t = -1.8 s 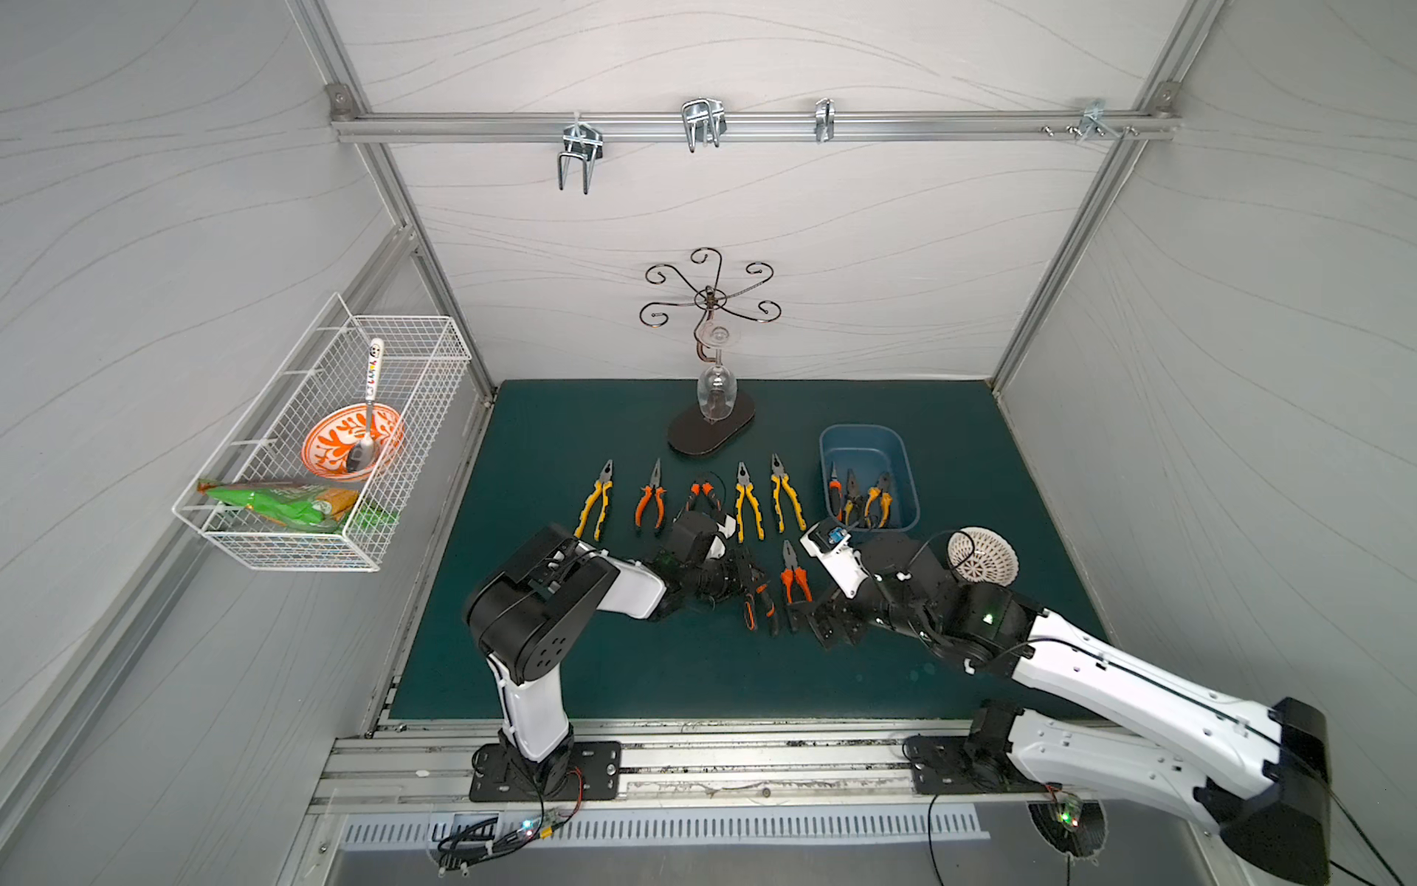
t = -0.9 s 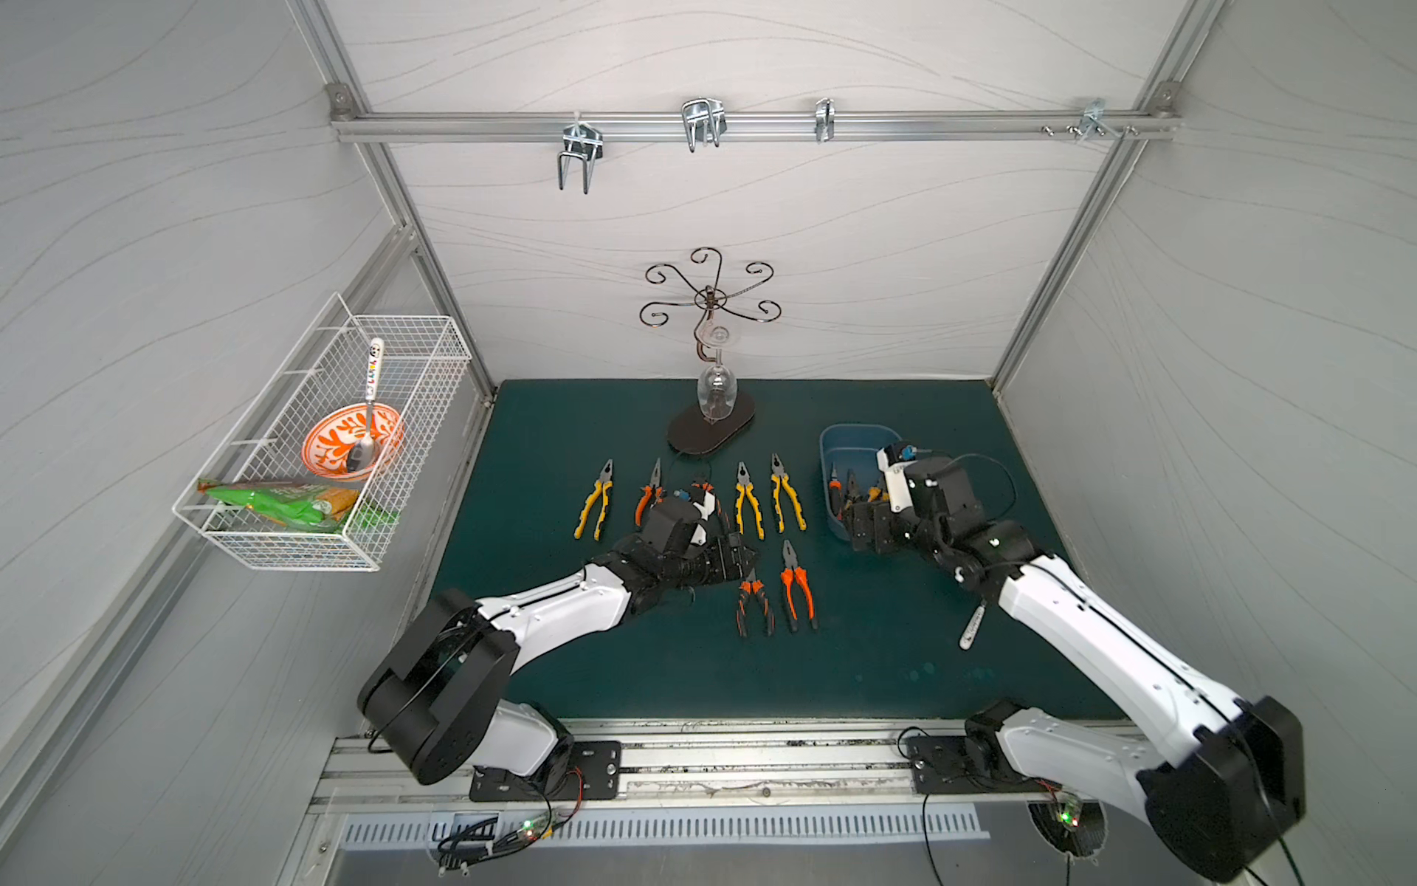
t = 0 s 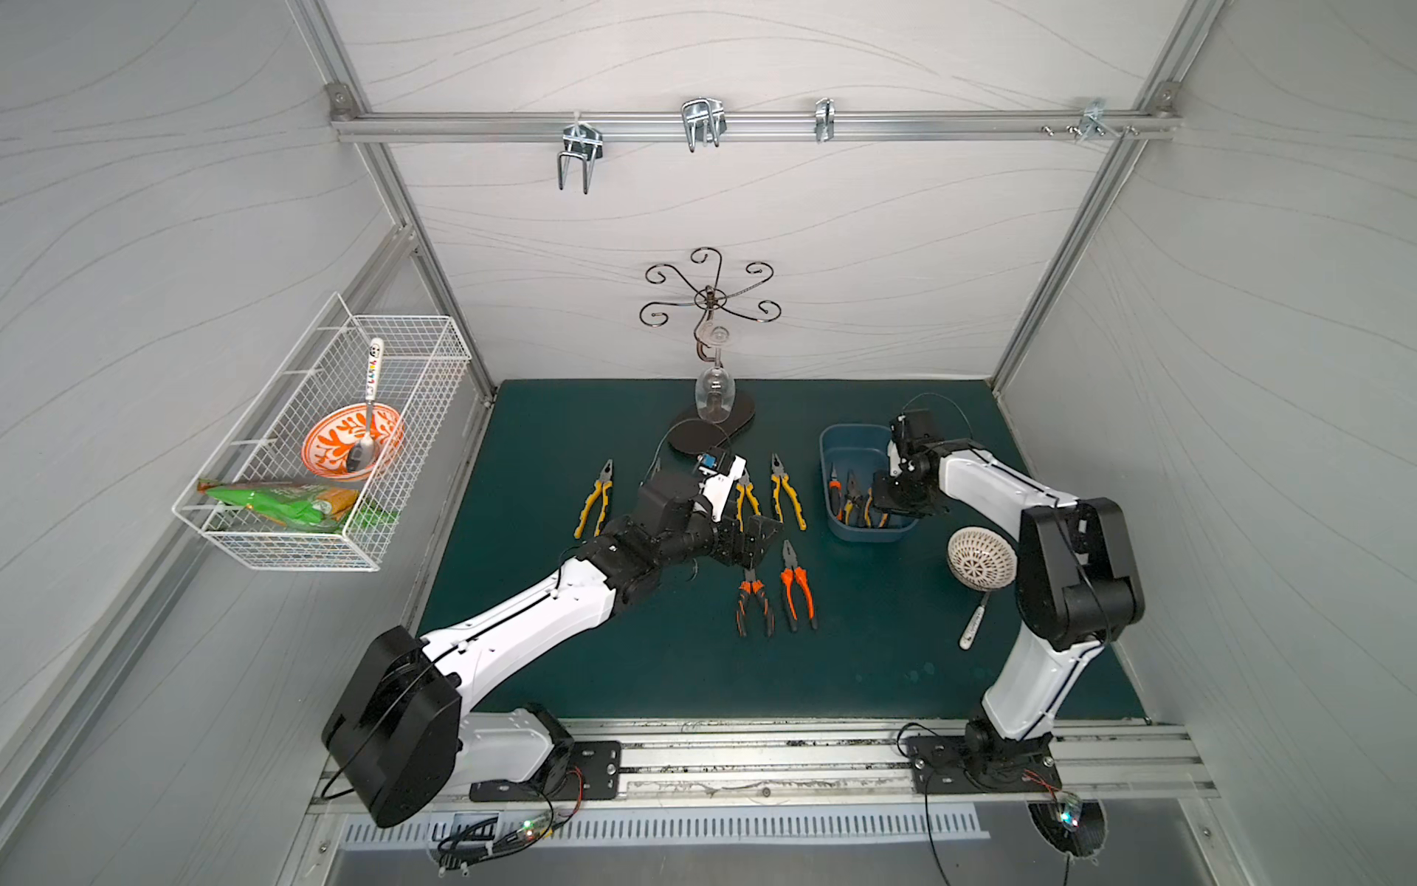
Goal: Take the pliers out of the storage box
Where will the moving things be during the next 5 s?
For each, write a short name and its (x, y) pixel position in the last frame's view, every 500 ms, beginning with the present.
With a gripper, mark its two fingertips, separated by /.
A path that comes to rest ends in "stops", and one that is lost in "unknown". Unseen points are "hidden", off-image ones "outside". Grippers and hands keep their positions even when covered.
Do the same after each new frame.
orange-yellow handled pliers: (877, 501) (868, 501) (872, 492) (861, 476) (806, 490) (800, 492) (794, 495) (754, 532) (718, 576) (701, 588) (708, 585)
left gripper: (766, 556)/(766, 532) (768, 556)/(768, 532) (766, 554)/(766, 529) (751, 516)/(746, 492) (777, 507)/(773, 483) (785, 507)/(783, 489) (783, 504)/(780, 491) (744, 536)/(742, 525) (714, 574)/(712, 563) stops
right gripper: (872, 509)/(872, 487) (870, 509)/(870, 496) (875, 501)/(875, 490) (868, 496)/(868, 485) (817, 516)/(817, 505) (813, 518)/(813, 507) (811, 529)/(809, 506) (799, 571)/(794, 545) (784, 621)/(773, 596) stops

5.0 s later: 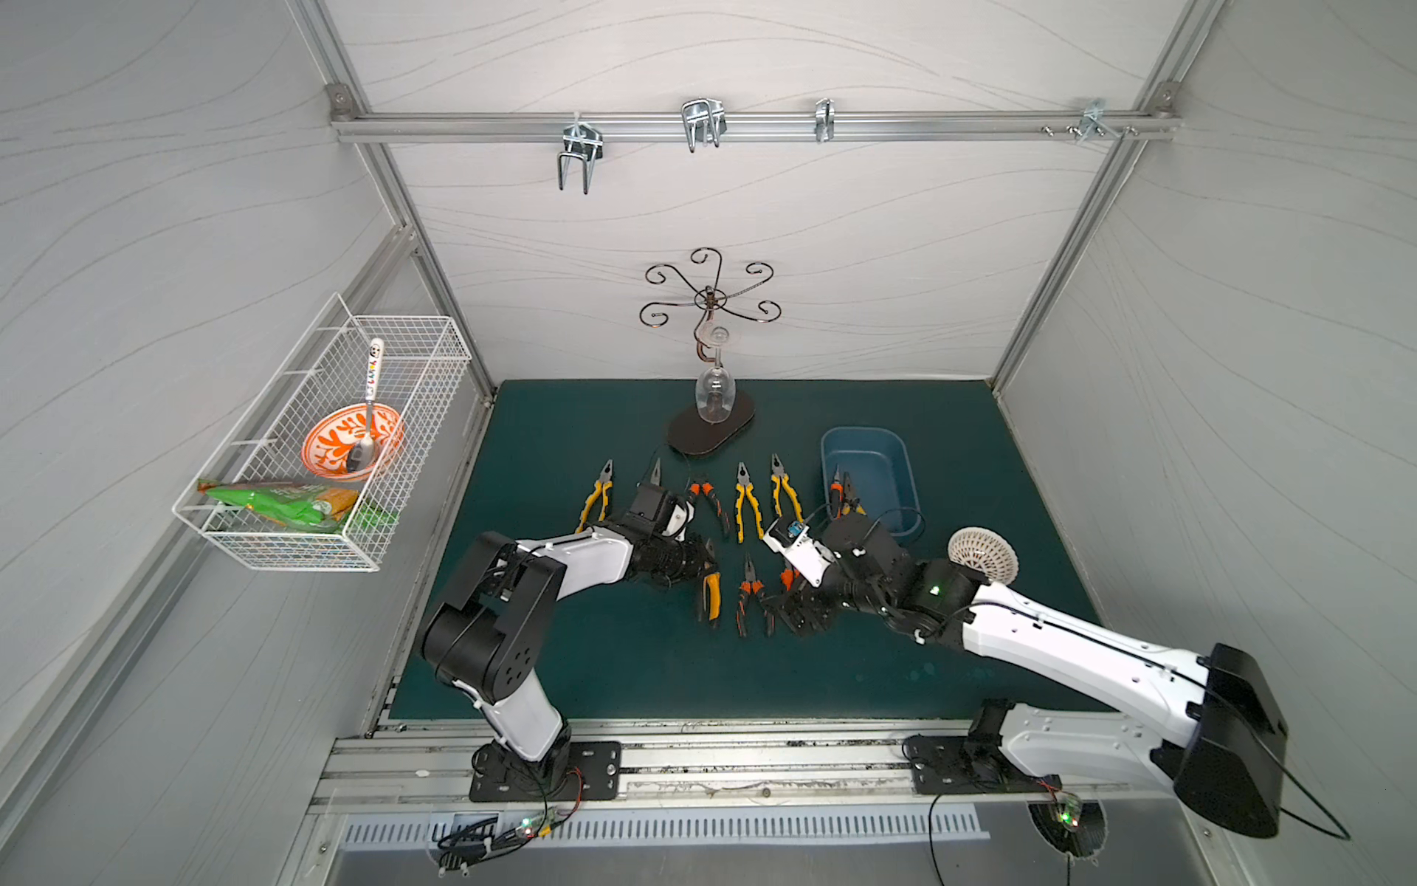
yellow and black pliers: (848, 501) (848, 501) hidden (848, 501) (848, 501) (853, 501) (859, 498) (860, 482) (811, 496) (788, 496) (784, 494)
left gripper: (708, 576)/(708, 565) (708, 574)/(711, 554) (712, 552)/(711, 528) (757, 570)/(757, 546) (775, 572)/(777, 547) (777, 571)/(779, 547) (774, 567)/(777, 543) (769, 547)/(768, 523) (773, 517)/(770, 493) (775, 505)/(770, 481) (777, 501)/(775, 490)
right gripper: (779, 627)/(768, 602) (788, 622)/(777, 598) (814, 548)/(810, 522) (857, 511)/(855, 485) (854, 513)/(852, 488) (854, 512)/(853, 496) (862, 506)/(862, 494) (867, 489)/(867, 478) (821, 509)/(820, 498) (799, 516)/(799, 505) (795, 521)/(793, 501)

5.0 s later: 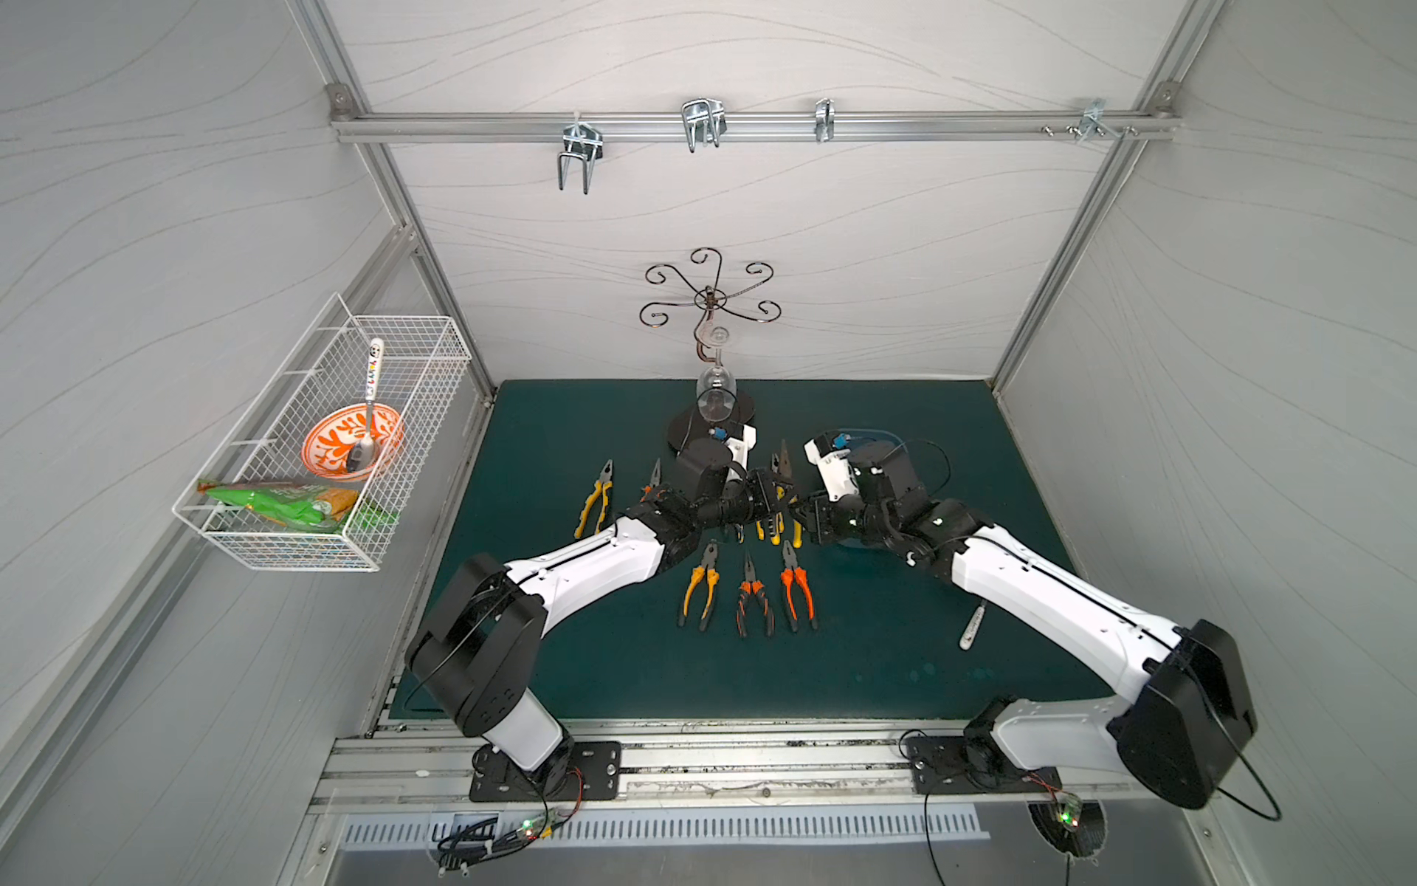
yellow and black pliers: (784, 494) (759, 503) (699, 558) (659, 593) (658, 602) stops
left gripper: (777, 501)/(775, 490) (753, 512)/(751, 501) (702, 556)/(700, 545) (667, 592)/(667, 581) (668, 597)/(668, 586) (670, 598)/(672, 578) (682, 573)/(681, 549) (754, 576)/(756, 552) (766, 580)/(768, 556) stops
right gripper: (795, 521)/(793, 501) (784, 540)/(782, 514) (757, 602)/(748, 578) (740, 626)/(731, 602) (740, 622)/(731, 597) (746, 607)/(737, 582) (813, 527)/(810, 500) (843, 501)/(841, 477) (838, 503)/(838, 483) (859, 510)/(859, 492) (857, 513)/(857, 500)

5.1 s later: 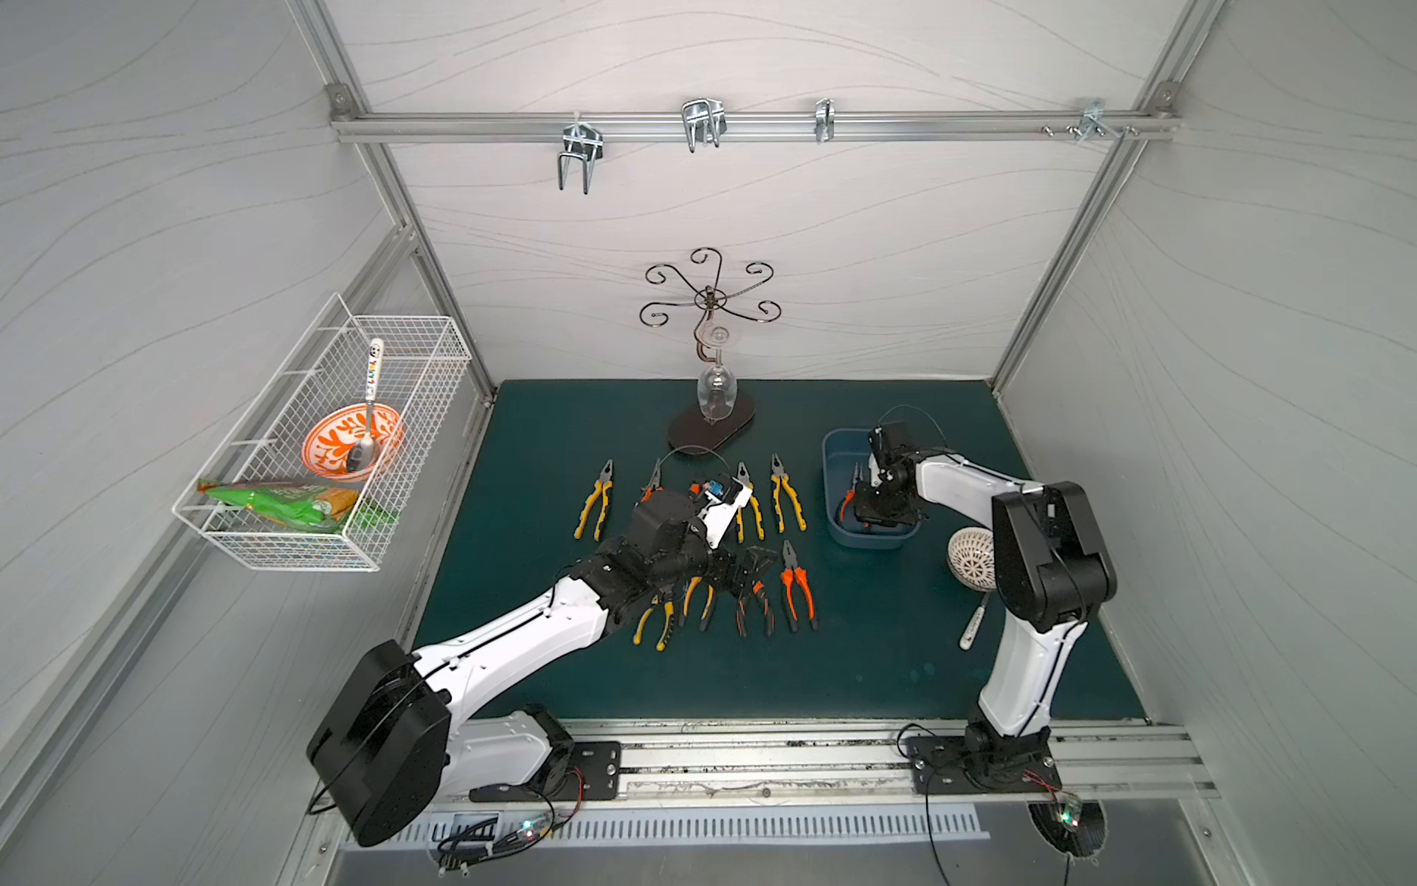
red-orange and grey long-nose pliers: (852, 498) (855, 481) (826, 467) (786, 470) (778, 470) (744, 488) (681, 528) (639, 556) (612, 578) (610, 587) (608, 594)
left gripper: (766, 580)/(768, 556) (766, 563)/(767, 539) (768, 525)/(766, 501) (772, 501)/(769, 480) (772, 497)/(770, 483) (738, 509)/(737, 498) (678, 541)/(678, 530) (642, 566)/(642, 553) (619, 582)/(619, 569) stops
right gripper: (857, 514)/(857, 501) (862, 501)/(862, 490) (838, 494)/(837, 483) (801, 502)/(799, 491) (792, 510)/(790, 494) (781, 535)/(777, 511) (765, 569)/(758, 545) (750, 590)/(742, 567) (742, 602)/(733, 580) stops

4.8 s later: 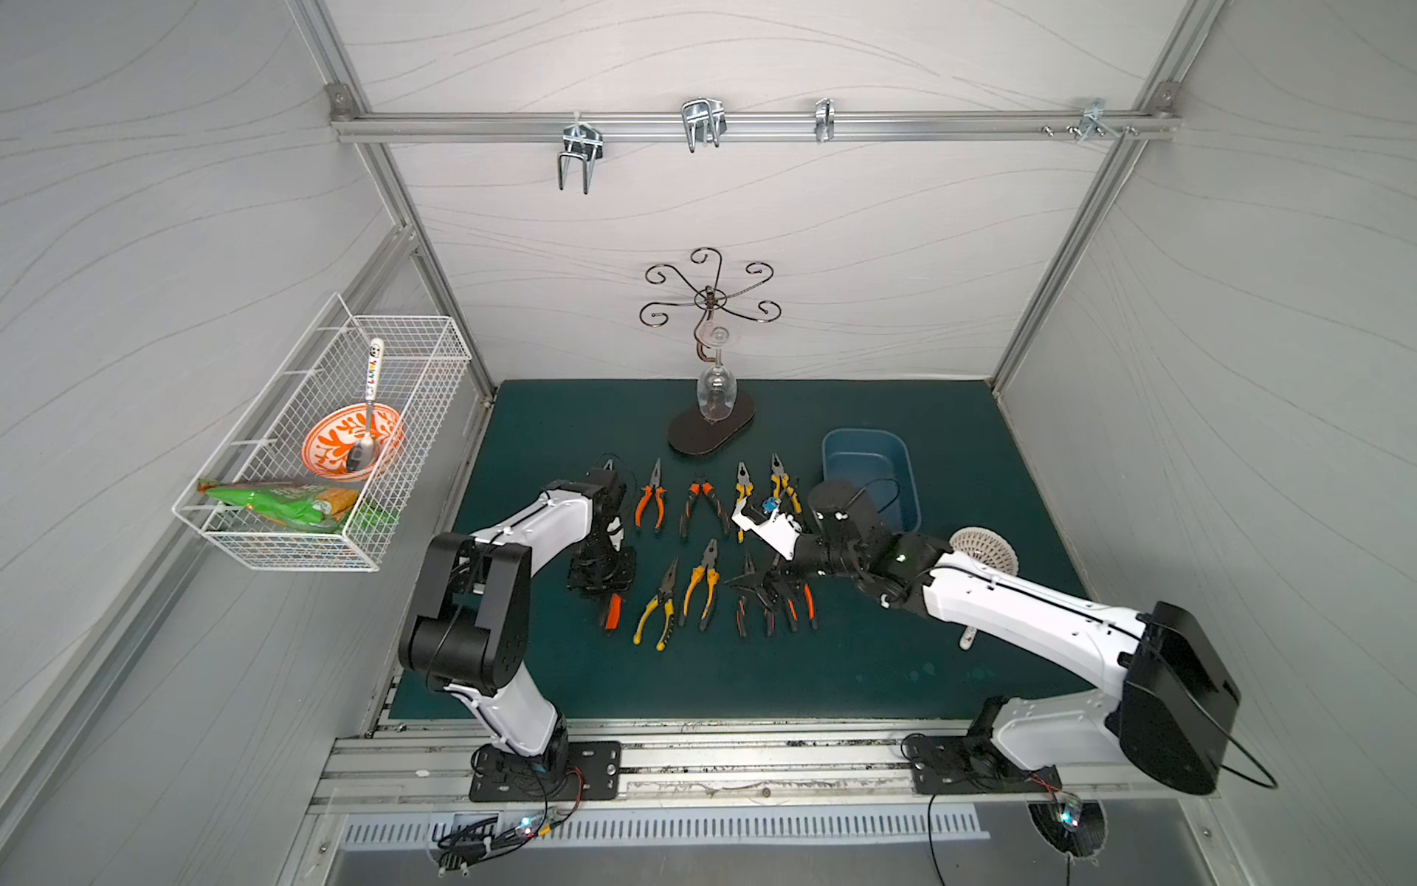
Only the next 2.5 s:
left gripper: (613, 589)/(616, 578) (609, 589)/(614, 577) (598, 589)/(618, 576) (631, 559)/(636, 534) (630, 555)/(630, 528) (611, 555)/(611, 529)
right gripper: (742, 602)/(733, 580) (742, 602)/(733, 580) (744, 600)/(735, 578) (777, 560)/(770, 535) (849, 541)/(845, 515) (888, 538)/(887, 513)

